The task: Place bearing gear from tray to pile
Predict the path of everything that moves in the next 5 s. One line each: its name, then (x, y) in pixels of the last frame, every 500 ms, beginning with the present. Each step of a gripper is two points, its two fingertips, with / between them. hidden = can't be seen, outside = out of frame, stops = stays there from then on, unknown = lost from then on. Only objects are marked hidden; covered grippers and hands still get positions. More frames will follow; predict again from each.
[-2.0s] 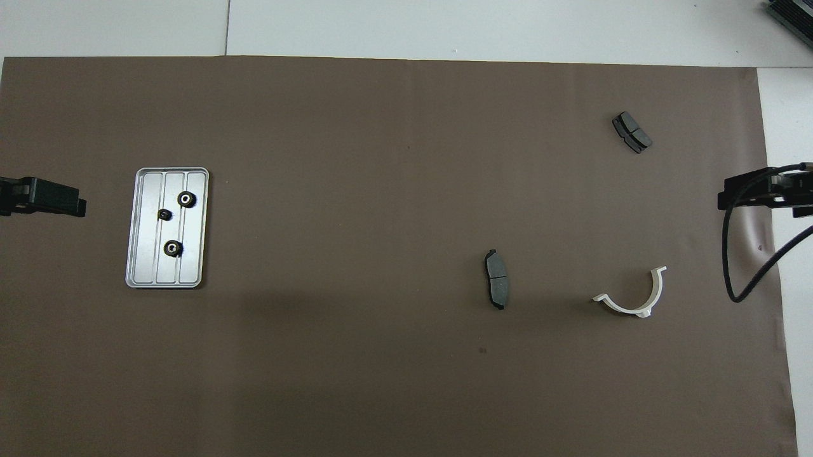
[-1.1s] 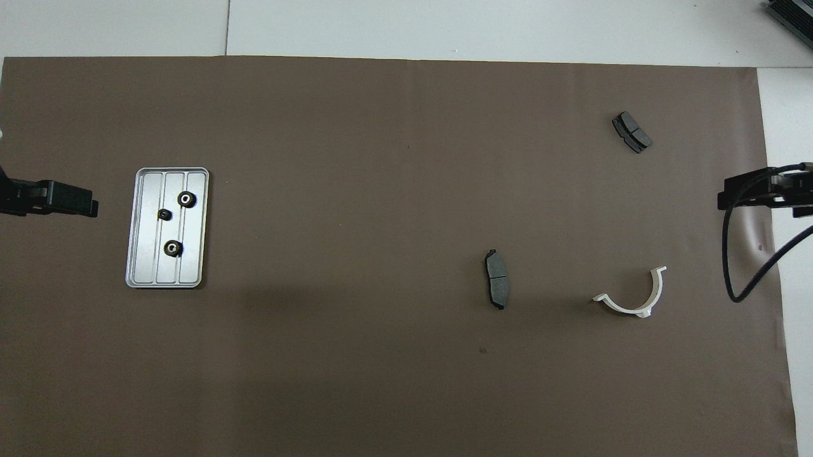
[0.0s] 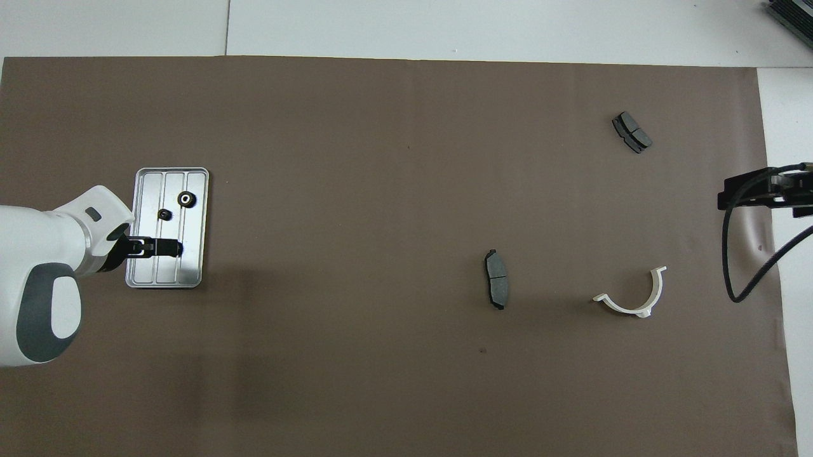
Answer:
black bearing gear: (173, 248) (173, 248) (173, 248) (173, 248) (183, 220) (279, 189) (366, 166) (385, 157) (417, 154) hidden (395, 152)
robot's left gripper: (170, 244)/(121, 245) (185, 240)/(139, 241) (186, 243)/(142, 244) (177, 243)/(160, 244) (180, 220)/(163, 219) (272, 185)/(254, 184) (354, 164)/(337, 164) (370, 152)/(354, 152) (403, 148)/(387, 148) (415, 135)/(370, 135) (337, 145)/(289, 145)
robot's right gripper: (796, 208)/(725, 201) (795, 208)/(724, 201) (785, 205)/(715, 203) (786, 206)/(715, 204) (786, 207)/(715, 205) (736, 198)/(671, 198) (670, 189)/(613, 192) (600, 181)/(550, 179) (593, 178)/(543, 175) (574, 172)/(525, 168) (504, 155)/(457, 152)

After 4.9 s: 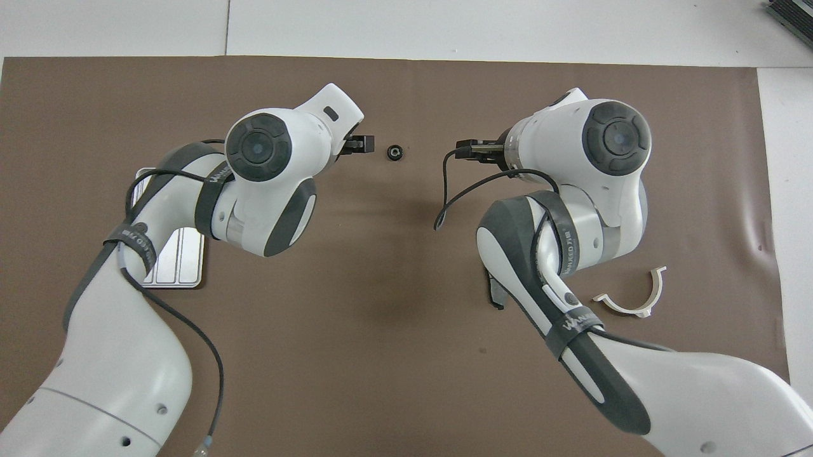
black bearing gear: (395, 152) (395, 152) hidden hidden hidden hidden hidden hidden hidden hidden (603, 226)
small black bearing gear: hidden hidden (164, 213) (164, 213) (164, 213) (164, 213) (164, 212) (163, 207) (182, 190) (272, 165) (378, 162)
robot's left gripper: (358, 140)/(311, 141) (248, 171)/(196, 169) (180, 168)/(126, 168) (168, 179)/(120, 182) (174, 205)/(132, 209) (174, 209)/(144, 212) (169, 210)/(148, 212) (166, 210)/(155, 211) (164, 183)/(153, 182) (268, 161)/(257, 160) (368, 161)/(356, 161)
robot's right gripper: (515, 156)/(467, 152) (441, 145)/(397, 148) (410, 153)/(369, 162) (411, 145)/(378, 155) (406, 147)/(384, 154) (404, 144)/(389, 149) (493, 118)/(475, 121) (589, 174)/(572, 177) (618, 213)/(602, 216) (619, 217)/(600, 221) (637, 192)/(592, 199)

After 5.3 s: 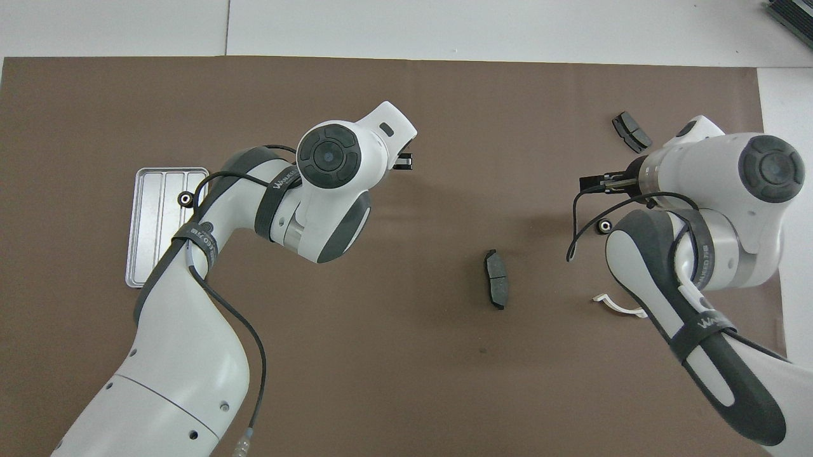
black bearing gear: (187, 199) (187, 199) (187, 199) hidden (187, 199) (187, 199) (187, 199) (187, 199) (185, 190) (230, 165) (319, 155)
robot's left gripper: (387, 159)/(376, 159) (405, 167)/(394, 167) (412, 157)/(372, 157) (325, 141)/(276, 143) (221, 149)/(170, 152) (187, 176)/(139, 176) (196, 190)/(154, 194) (196, 193)/(163, 197) (189, 196)/(173, 198) (224, 159)/(207, 158) (334, 148)/(317, 149)
robot's right gripper: (635, 179)/(588, 183) (625, 157)/(577, 155) (582, 142)/(534, 138) (477, 154)/(432, 150) (438, 155)/(395, 160) (419, 171)/(382, 179) (410, 169)/(398, 171) (419, 161)/(409, 163) (536, 123)/(524, 125) (577, 149)/(566, 150) (579, 152)/(569, 153)

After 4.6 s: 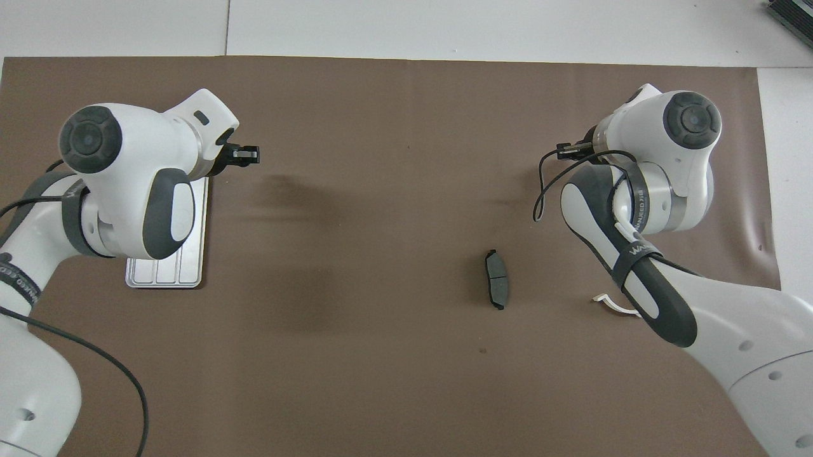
black bearing gear: (252, 156) (344, 155) (410, 160) (410, 172) (395, 170) (395, 170) hidden hidden hidden hidden hidden
robot's left gripper: (252, 154)/(235, 153) (359, 151)/(342, 151) (394, 150)/(377, 150) (414, 160)/(377, 158) (354, 153)/(305, 152) (244, 184)/(189, 177) (135, 183)/(69, 177) (110, 190)/(40, 184) (99, 207)/(30, 204) stops
robot's right gripper: (581, 152)/(570, 153) (578, 149)/(568, 149) (586, 148)/(553, 149) (597, 135)/(551, 135) (496, 142)/(451, 143) (437, 151)/(394, 156) (420, 155)/(377, 164) (414, 162)/(377, 171) (408, 167)/(384, 173) (409, 169)/(394, 172) (503, 159)/(485, 161)

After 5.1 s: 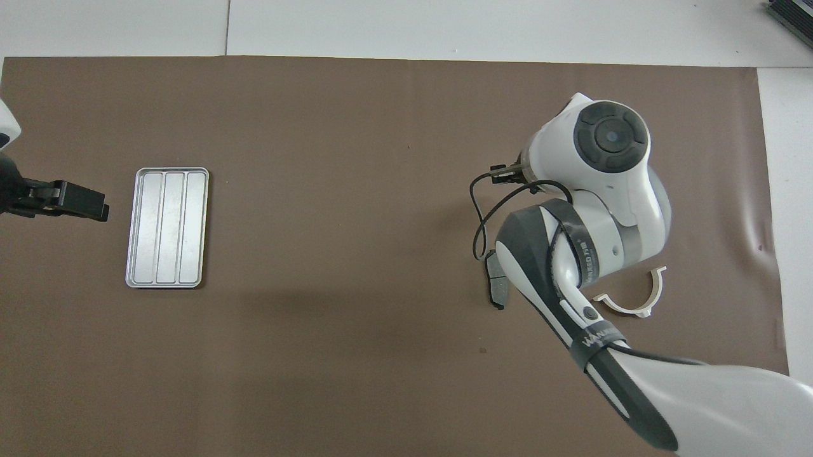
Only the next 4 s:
robot's right gripper: (532, 173)/(514, 176) (585, 224)/(568, 227) (584, 235)/(567, 237) (598, 228)/(557, 231) (653, 201)/(602, 200) (722, 218)/(667, 206) (791, 212)/(724, 199) (783, 217)/(714, 207) (783, 219)/(714, 210)

